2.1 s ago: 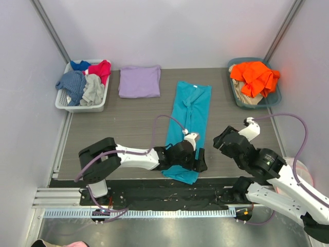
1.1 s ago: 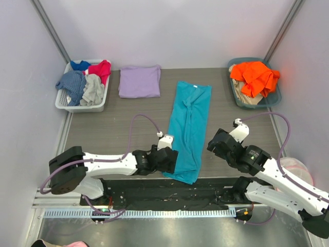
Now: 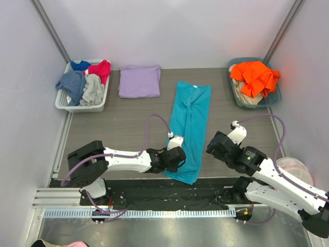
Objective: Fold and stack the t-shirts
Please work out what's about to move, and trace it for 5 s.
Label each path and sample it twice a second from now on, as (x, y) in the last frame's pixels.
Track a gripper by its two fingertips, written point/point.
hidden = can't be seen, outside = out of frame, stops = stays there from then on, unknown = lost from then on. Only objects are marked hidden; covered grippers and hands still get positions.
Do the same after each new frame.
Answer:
robot's left gripper: (173, 164)/(177, 166) (175, 165)/(175, 165) (174, 165)/(174, 165) (173, 165)/(173, 165) (171, 164)/(171, 164) (166, 162)/(166, 162) (163, 163)/(165, 164) (160, 163)/(167, 165) (163, 165)/(165, 166) (163, 163)/(164, 163) (157, 167)/(157, 167)
robot's right gripper: (209, 146)/(220, 152) (207, 147)/(219, 152) (200, 146)/(212, 151) (189, 146)/(200, 150) (185, 144)/(196, 148) stops

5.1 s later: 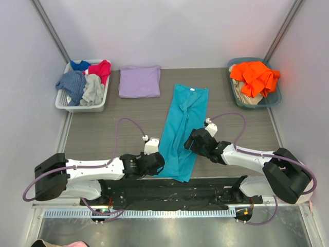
teal t-shirt: (183, 134) (184, 134) (184, 134) (184, 134) (182, 128) (183, 117) (184, 118) (184, 118) (185, 119) (188, 121) (190, 123)
robot's left gripper: (156, 167)/(156, 167) (147, 165)/(158, 167) (143, 162)/(159, 165) (139, 161)/(157, 163) (134, 163)/(152, 164) (130, 164)/(149, 164) (133, 161)/(152, 162) (134, 160)/(153, 162) (133, 161)/(152, 162) (133, 161)/(152, 162) (147, 161)/(165, 164)
robot's right gripper: (186, 144)/(196, 149) (187, 145)/(197, 149) (190, 126)/(204, 129) (184, 116)/(200, 116) (182, 111)/(198, 112) (185, 99)/(199, 96) (191, 100)/(207, 98) (173, 147)/(190, 145) (171, 148)/(186, 150) (187, 154)/(203, 157) (196, 139)/(214, 144)

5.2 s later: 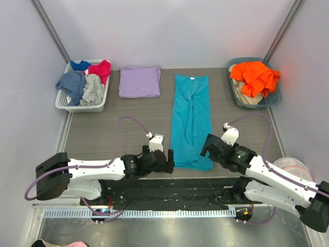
robot's left gripper: (157, 160)/(174, 163) (161, 160)/(177, 163) (174, 161)/(180, 162) (177, 163)/(178, 163) (170, 164)/(179, 165) (170, 164)/(182, 164) (164, 164)/(177, 165) stops
robot's right gripper: (204, 150)/(221, 156) (208, 157)/(224, 164) (208, 157)/(224, 164) (209, 156)/(226, 163) (200, 122)/(218, 128) (184, 99)/(199, 97) (185, 100)/(197, 97) (182, 98)/(193, 95) (182, 100)/(190, 98) stops

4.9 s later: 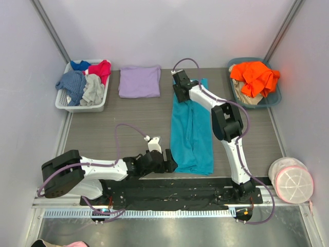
robot's right gripper: (182, 100)/(189, 97) (180, 101)/(187, 97) (181, 102)/(187, 99) (182, 102)/(186, 100) (185, 100)/(185, 100) (189, 100)/(190, 100) (191, 100)/(192, 100) (191, 100)/(193, 99) (196, 98)/(196, 98) (203, 101)/(203, 101) (205, 106)/(213, 108)

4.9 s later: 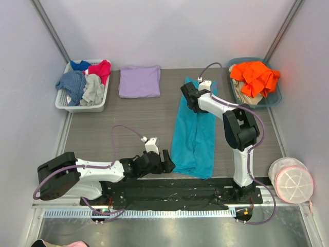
robot's left gripper: (162, 165)/(174, 165) (161, 165)/(174, 165) (160, 165)/(173, 165) (160, 165)/(173, 165) (161, 165)/(173, 165) (161, 165)/(173, 165) (161, 165)/(173, 165) (158, 165)/(171, 165) (150, 166)/(165, 166) (147, 166)/(163, 166) (147, 166)/(163, 166)
robot's right gripper: (205, 109)/(209, 110) (210, 87)/(218, 89) (197, 94)/(206, 94) (190, 99)/(199, 99) (191, 98)/(200, 98) (203, 97)/(212, 97) (207, 99)/(217, 99) (198, 98)/(208, 99) (188, 98)/(197, 98) (174, 104)/(183, 102) (176, 99)/(186, 97)

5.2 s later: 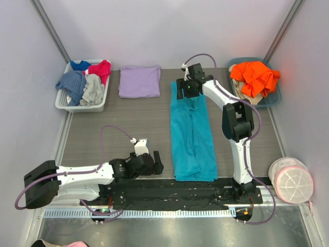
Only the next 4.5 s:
robot's left gripper: (147, 166)/(163, 166) (147, 166)/(162, 166) (147, 166)/(162, 166) (147, 166)/(162, 166) (147, 166)/(162, 166) (147, 166)/(163, 166) (152, 163)/(168, 164) (165, 164)/(181, 166) (154, 159)/(169, 160) (143, 163)/(159, 163)
robot's right gripper: (177, 99)/(187, 97) (179, 103)/(189, 101) (185, 102)/(196, 100) (193, 102)/(204, 101) (198, 95)/(210, 95) (206, 103)/(219, 105) (212, 129)/(224, 133) (216, 137)/(228, 142) (194, 93)/(208, 97) (188, 101)/(202, 102)

